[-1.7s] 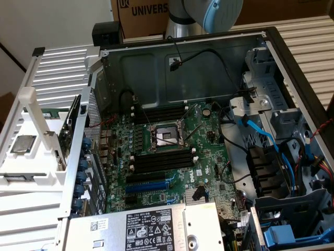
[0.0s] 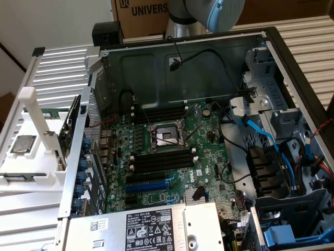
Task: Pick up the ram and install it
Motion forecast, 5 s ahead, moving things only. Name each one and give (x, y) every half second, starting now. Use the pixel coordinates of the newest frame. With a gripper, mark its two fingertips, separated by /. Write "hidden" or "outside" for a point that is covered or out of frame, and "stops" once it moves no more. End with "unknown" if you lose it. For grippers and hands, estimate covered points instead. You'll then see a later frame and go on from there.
black robot gripper: outside outside outside outside outside (3, 142)/(5, 137) (5, 146)/(7, 141) (7, 150)/(9, 145) (9, 153)/(12, 149) (12, 157)/(14, 152) (14, 161)/(16, 156)

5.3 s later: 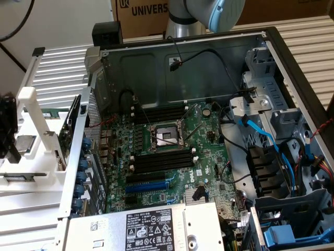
black robot gripper: (15, 163)/(17, 157) (16, 166)/(18, 161) (16, 168)/(19, 163) (15, 170)/(19, 162) (15, 171)/(19, 162) (15, 173)/(20, 164) (16, 175)/(21, 166) (17, 176)/(22, 167) (19, 177)/(23, 169) (21, 179)/(25, 170) (23, 180)/(27, 172)

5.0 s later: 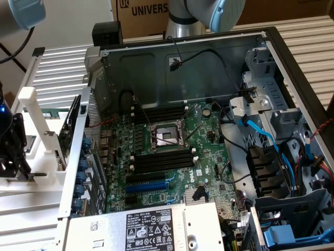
green RAM stick: (19, 177) (19, 177) (20, 177) (20, 177) (17, 169) (13, 161) (9, 153) (6, 145) (2, 138) (1, 134) (0, 124)
black robot gripper: (23, 180)/(27, 172) (24, 180)/(29, 171) (26, 179)/(29, 172) (27, 178)/(28, 174) (22, 170)/(24, 165) (17, 161)/(19, 157) (13, 153)/(15, 149) (8, 145)/(10, 140) (3, 137)/(5, 132) (1, 133)/(3, 129) outside

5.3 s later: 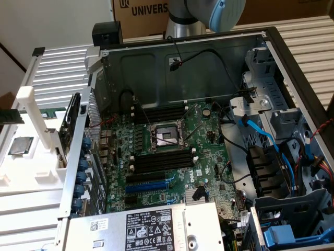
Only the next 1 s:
green RAM stick: (0, 117) (1, 103) (2, 94)

